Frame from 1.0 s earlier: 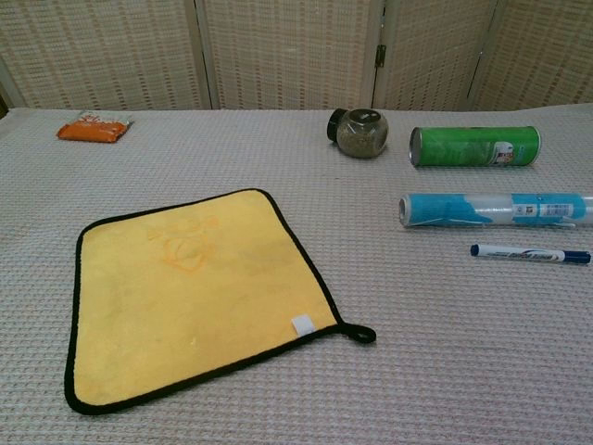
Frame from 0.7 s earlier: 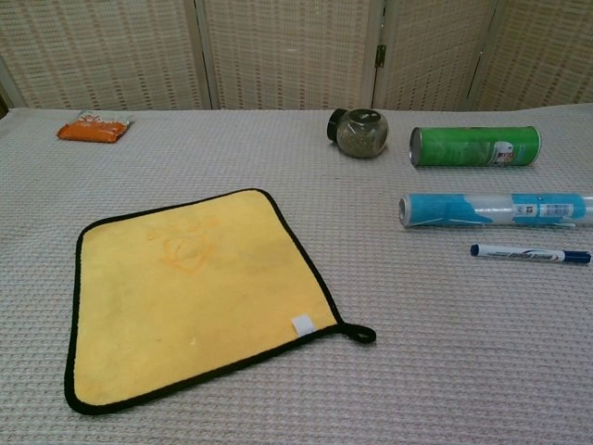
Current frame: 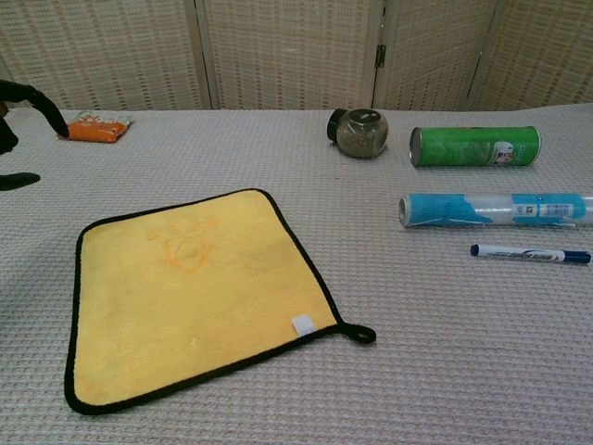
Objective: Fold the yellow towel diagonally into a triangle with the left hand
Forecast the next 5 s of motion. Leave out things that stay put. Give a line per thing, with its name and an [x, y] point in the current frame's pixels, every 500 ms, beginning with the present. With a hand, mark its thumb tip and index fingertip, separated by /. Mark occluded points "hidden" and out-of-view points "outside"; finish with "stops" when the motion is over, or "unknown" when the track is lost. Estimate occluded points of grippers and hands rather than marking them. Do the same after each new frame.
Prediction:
yellow and grey towel: [191, 297] [191, 297] [191, 297] [191, 297] [191, 297] [191, 297] [191, 295] [190, 293] [186, 296] [178, 304] [171, 317]
left robot hand: [40, 177]/[67, 136] [155, 168]/[174, 139] [199, 188]/[215, 164] [226, 192]/[240, 173] [245, 205]/[258, 186] [246, 210]/[260, 189] [251, 204]/[258, 190] [246, 191]/[246, 185] [224, 199]/[222, 193] [187, 232]/[186, 225] [161, 285]/[159, 277]

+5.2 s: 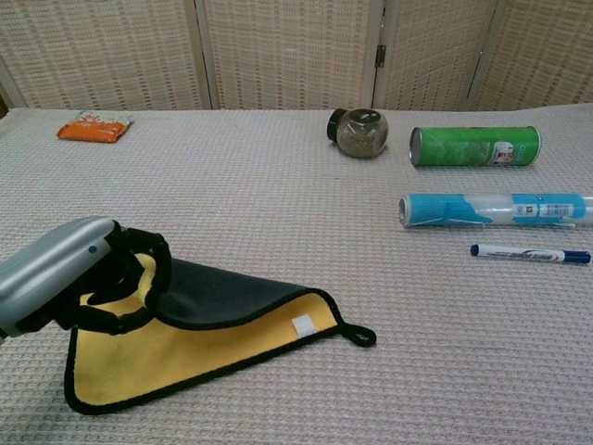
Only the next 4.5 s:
left robot hand: [153, 312]/[151, 303] [132, 340]/[130, 332] [123, 366]/[139, 340] [102, 372]/[133, 330] [69, 342]/[106, 301] [66, 331]/[120, 301] [56, 358]/[117, 337] [29, 370]/[89, 353] [17, 312]/[76, 287] outside

